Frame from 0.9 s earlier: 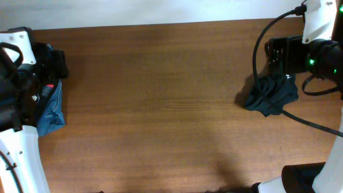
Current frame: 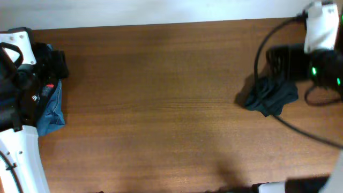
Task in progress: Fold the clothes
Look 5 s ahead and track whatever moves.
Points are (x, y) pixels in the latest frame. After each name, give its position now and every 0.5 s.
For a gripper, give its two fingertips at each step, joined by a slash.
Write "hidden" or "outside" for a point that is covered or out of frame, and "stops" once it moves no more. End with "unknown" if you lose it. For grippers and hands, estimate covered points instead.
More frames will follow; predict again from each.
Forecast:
robot's left gripper: (25, 61)/(60, 54) (27, 63)/(61, 56) (27, 63)/(61, 56) (27, 63)/(61, 56) (27, 63)/(61, 56) (27, 63)/(61, 56) (46, 64)/(82, 62) (94, 112)/(123, 117) (99, 123)/(126, 128) (96, 122)/(125, 127) (96, 122)/(125, 127)
robot's right gripper: (267, 57)/(307, 51) (279, 91)/(321, 89) (235, 117)/(263, 108) (237, 119)/(265, 113) stops

